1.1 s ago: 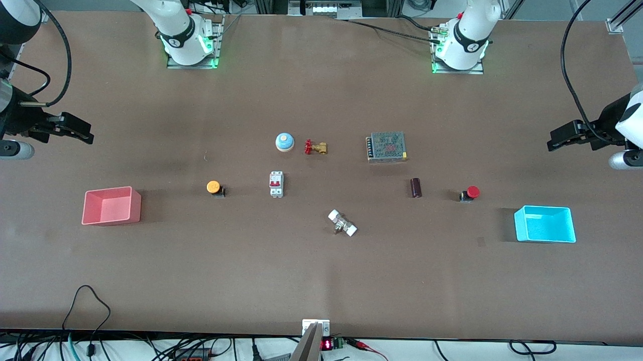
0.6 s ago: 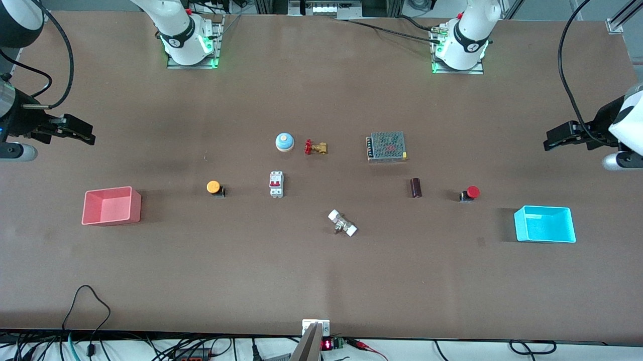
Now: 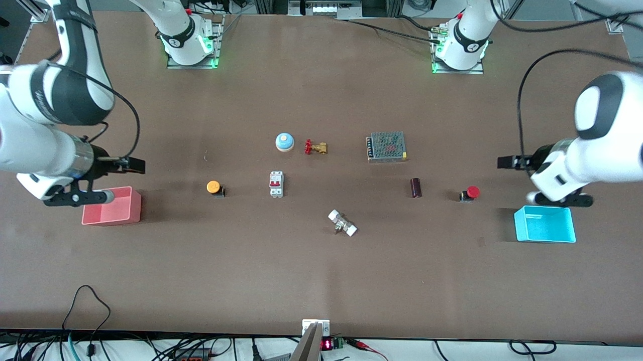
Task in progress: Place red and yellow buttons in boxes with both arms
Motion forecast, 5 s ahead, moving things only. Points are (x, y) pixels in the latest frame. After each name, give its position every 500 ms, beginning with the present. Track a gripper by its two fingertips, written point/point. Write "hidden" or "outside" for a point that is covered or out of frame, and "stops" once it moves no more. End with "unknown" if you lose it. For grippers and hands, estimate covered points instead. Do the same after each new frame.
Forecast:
yellow button: (215, 189) (215, 189) (215, 189) (215, 189) (215, 189) (215, 189) (204, 189) (135, 190) (84, 194) (104, 209) (108, 209)
red button: (469, 194) (469, 194) (469, 194) (469, 194) (469, 194) (469, 194) (476, 194) (521, 195) (557, 200) (559, 219) (553, 222)
robot's left gripper: (498, 165)/(530, 167) (465, 193)/(493, 195) (464, 194)/(490, 196) (458, 192)/(484, 193) (457, 192)/(483, 192) (456, 192)/(479, 192) (463, 194)/(474, 194) (519, 190)/(531, 189) (547, 201)/(560, 200) (550, 217)/(563, 216) (541, 224)/(553, 224)
robot's right gripper: (109, 172)/(143, 171) (161, 182)/(191, 181) (191, 181)/(219, 180) (197, 189)/(224, 187) (200, 190)/(226, 188) (206, 190)/(225, 188) (210, 191)/(220, 191) (122, 193)/(134, 192) (81, 197)/(93, 196) (103, 209)/(113, 208) (110, 209)/(121, 208)

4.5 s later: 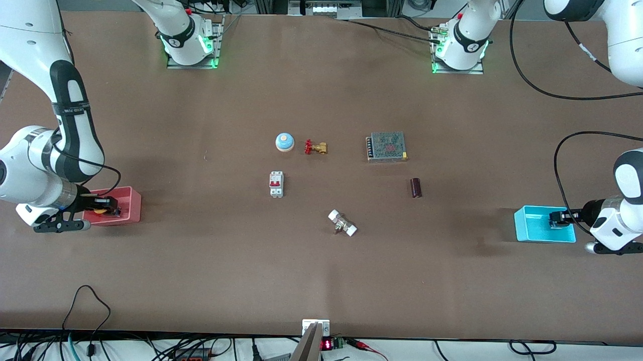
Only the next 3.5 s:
red button: (560, 220) (552, 222) (545, 224) stops
robot's left gripper: (550, 217)/(563, 217) (540, 224)/(552, 224) (534, 224)/(546, 224) (530, 223)/(544, 223) (545, 228)/(573, 228) (556, 205)/(591, 208) (536, 179)/(575, 181) (544, 162)/(582, 162)
robot's right gripper: (103, 209)/(114, 209) (111, 209)/(121, 209) (104, 211)/(126, 209) (88, 213)/(117, 210) (39, 181)/(81, 173) (51, 146)/(94, 141) (40, 146)/(82, 142) (44, 147)/(86, 142)

